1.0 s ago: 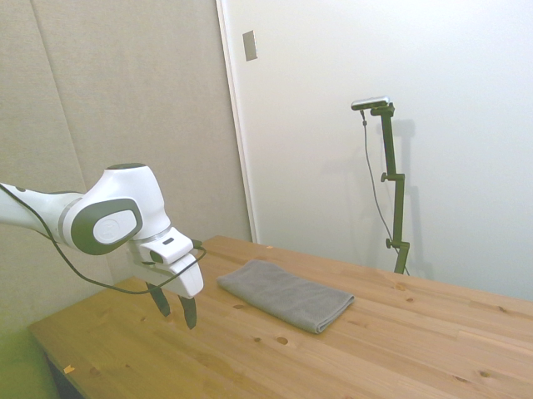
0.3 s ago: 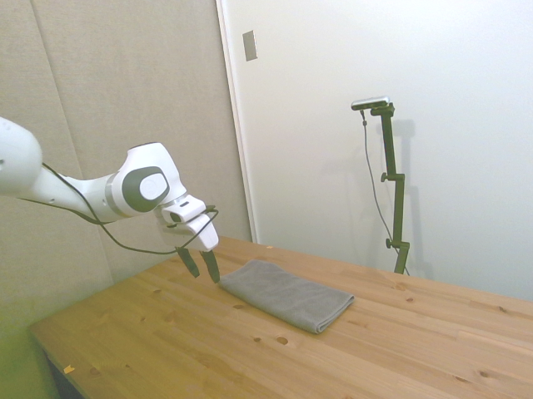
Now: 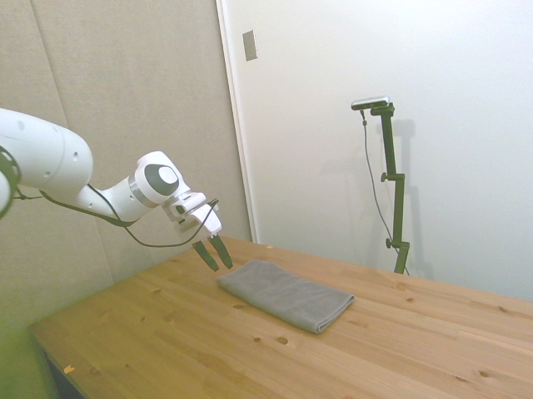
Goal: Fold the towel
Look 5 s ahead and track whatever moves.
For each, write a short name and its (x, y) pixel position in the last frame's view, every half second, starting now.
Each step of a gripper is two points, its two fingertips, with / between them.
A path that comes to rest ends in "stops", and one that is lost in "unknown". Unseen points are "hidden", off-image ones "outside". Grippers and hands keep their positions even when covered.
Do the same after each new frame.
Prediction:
gray towel: (286, 295) (286, 295) (286, 295) (286, 295) (286, 294) (287, 294) (288, 294) (288, 294) (284, 290) (286, 283) (296, 286)
gripper: (229, 266)/(217, 268) (238, 255)/(229, 262) (238, 260)/(230, 265) (237, 265)/(230, 272) (245, 266)/(238, 275) (249, 267)/(242, 275) (249, 268)/(242, 275) (247, 272)/(243, 275) (243, 257)/(242, 258) (260, 246)/(260, 246) (283, 257)/(283, 257)

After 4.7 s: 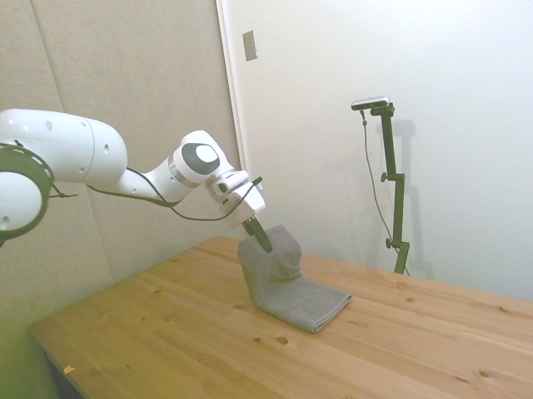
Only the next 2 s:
gray towel: (288, 281) (301, 289) (311, 297) (313, 302) (316, 304)
gripper: (268, 249)/(268, 249) (297, 259)/(297, 259) (318, 272)/(318, 272) (325, 280)/(325, 280) (335, 277)/(330, 275)

